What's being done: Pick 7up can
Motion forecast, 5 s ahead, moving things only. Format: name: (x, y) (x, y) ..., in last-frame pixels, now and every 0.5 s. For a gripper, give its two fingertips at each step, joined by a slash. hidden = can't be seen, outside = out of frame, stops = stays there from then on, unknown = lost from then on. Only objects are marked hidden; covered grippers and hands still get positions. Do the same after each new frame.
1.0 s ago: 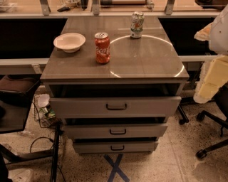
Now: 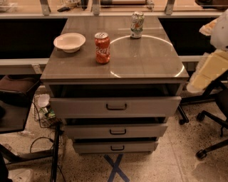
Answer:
robot gripper: (190, 89)/(201, 31) (178, 68)/(202, 18) (159, 45)/(190, 7) (145, 32)/(181, 2) (140, 33)/(175, 4) (135, 36)/(166, 10) (130, 42)/(158, 22) (130, 43)/(157, 26) (129, 41)/(155, 24) (126, 38)/(153, 23) (125, 37)/(151, 22)

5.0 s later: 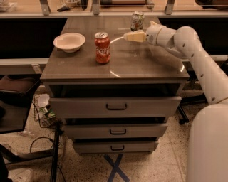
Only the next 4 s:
white and green 7up can: (137, 25) (137, 25) (137, 25) (136, 25) (131, 26) (130, 26) (129, 26) (132, 21) (139, 13)
robot gripper: (125, 37)/(151, 22) (123, 35)/(150, 22) (121, 32)/(147, 20) (121, 28)/(144, 18) (125, 24)/(135, 18) (124, 24)/(134, 19) (123, 25)/(133, 19) (125, 19)/(136, 14) (132, 12)/(142, 5)

